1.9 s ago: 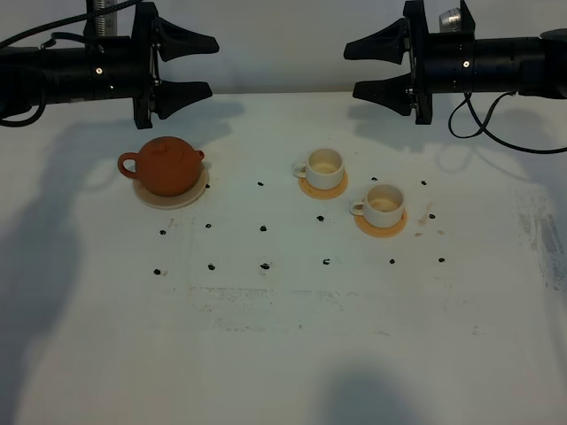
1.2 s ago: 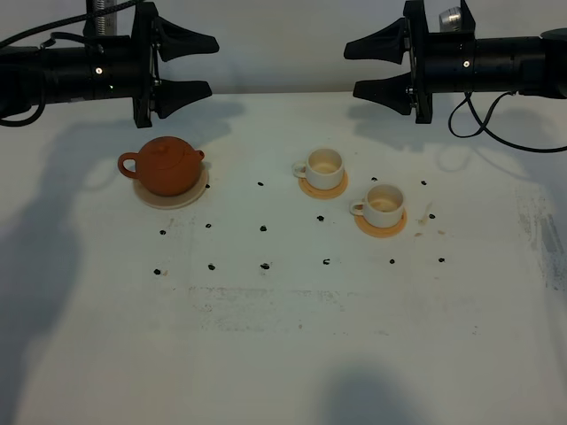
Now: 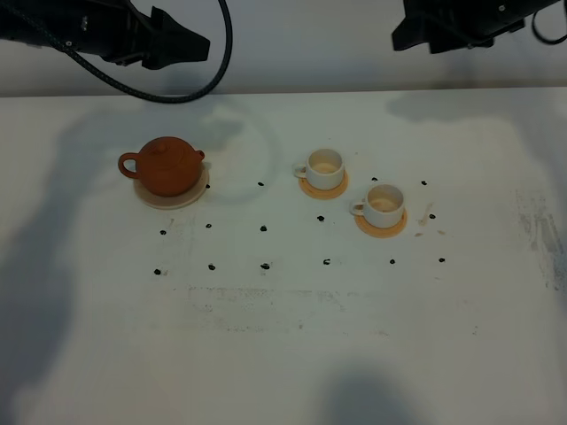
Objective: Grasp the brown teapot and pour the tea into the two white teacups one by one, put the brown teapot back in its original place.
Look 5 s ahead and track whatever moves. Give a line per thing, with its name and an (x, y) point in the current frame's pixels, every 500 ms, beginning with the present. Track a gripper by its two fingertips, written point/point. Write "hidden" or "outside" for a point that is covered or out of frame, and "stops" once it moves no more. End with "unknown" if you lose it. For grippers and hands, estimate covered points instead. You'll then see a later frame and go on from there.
left gripper: (209, 43)/(206, 57) (186, 79)/(181, 90) (184, 75)/(179, 87) (182, 71)/(177, 83) (181, 67)/(175, 80) (183, 64)/(178, 77) (186, 61)/(181, 73) (196, 64)/(190, 77) (214, 76)/(209, 88) (231, 88)/(225, 100) (211, 109)/(204, 122)
right gripper: (392, 41)/(431, 49) (429, 3)/(447, 18) outside outside outside outside outside outside outside outside outside

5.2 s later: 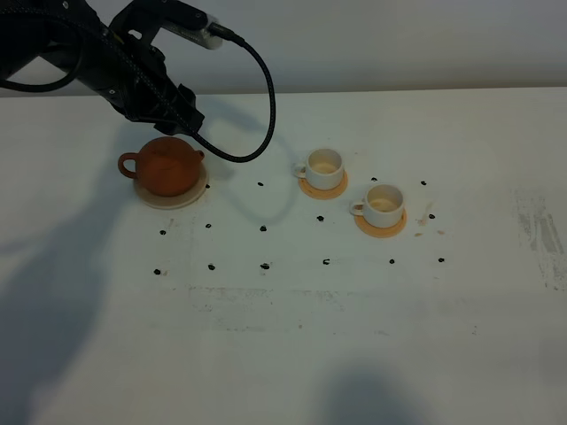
left gripper: (203, 117)/(195, 131) (204, 122)/(194, 137) (149, 129)/(138, 143) (105, 98)/(95, 120) (123, 110)/(114, 132) (141, 122)/(133, 144) (141, 130)/(133, 154) (137, 140)/(129, 168) (133, 151)/(123, 185) (133, 158)/(125, 197) (135, 161)/(127, 202)

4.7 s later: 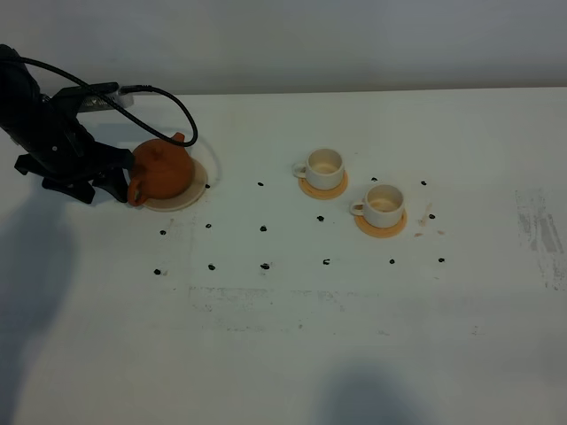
left gripper: (134, 160)/(126, 199) (135, 162)/(128, 203) (115, 150)/(106, 188) (96, 138)/(84, 173) (125, 142)/(114, 167) (181, 156)/(170, 167) (176, 171)/(151, 191) (179, 170)/(151, 197) (189, 175)/(162, 200) (192, 177)/(163, 199) (195, 179)/(162, 200)

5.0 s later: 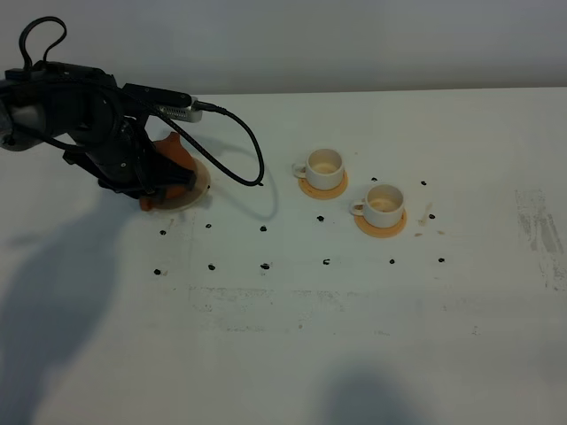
brown teapot: (163, 170) (163, 169) (164, 168) (167, 166) (170, 162) (173, 142) (208, 120) (244, 109) (258, 123) (266, 129) (274, 128)
left gripper: (195, 179)/(162, 200) (188, 180)/(152, 198) (184, 180)/(148, 196) (185, 178)/(152, 193) (187, 176)/(154, 188) (186, 164)/(157, 171) (198, 154)/(180, 150) (220, 136)/(211, 135) (231, 138)/(226, 133) (237, 138)/(232, 136) (244, 132)/(238, 134)

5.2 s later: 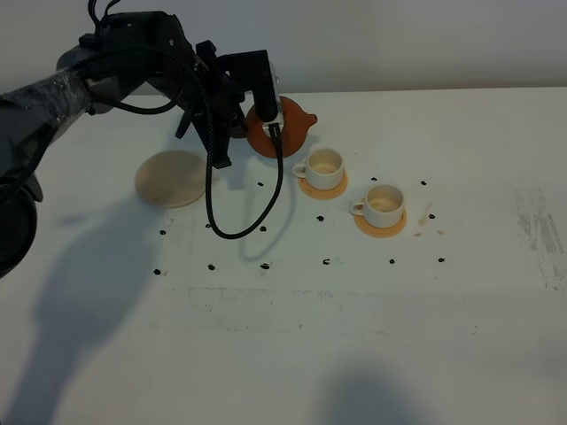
left gripper: (246, 129)/(240, 132) (246, 127)/(240, 131) (246, 126)/(240, 130) (246, 125)/(239, 129) (251, 121)/(245, 126) (253, 120)/(247, 124) (253, 120)/(246, 124) (255, 119)/(249, 123) (256, 119)/(250, 123) (255, 119)/(249, 124) (259, 116)/(253, 120)

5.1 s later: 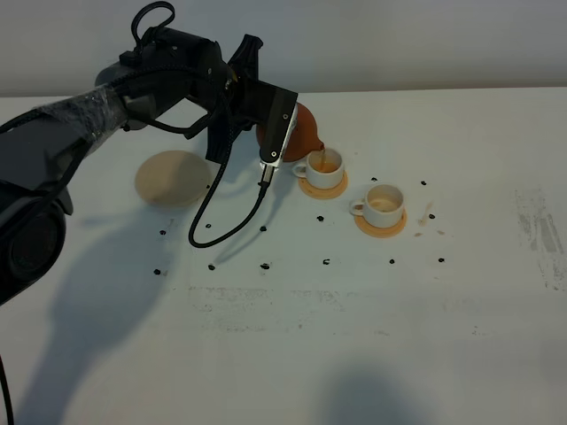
brown teapot: (287, 131) (287, 128) (287, 126) (287, 124) (287, 121) (288, 118) (289, 117) (290, 116) (298, 122) (288, 125) (264, 118)
left gripper: (260, 115)/(253, 120) (260, 111)/(254, 115) (261, 108)/(255, 112) (262, 104)/(256, 109) (264, 100)/(258, 104) (266, 96)/(259, 100) (267, 94)/(261, 99) (268, 93)/(262, 97) (272, 103)/(266, 108) (259, 111)/(253, 115) (235, 114)/(229, 118)

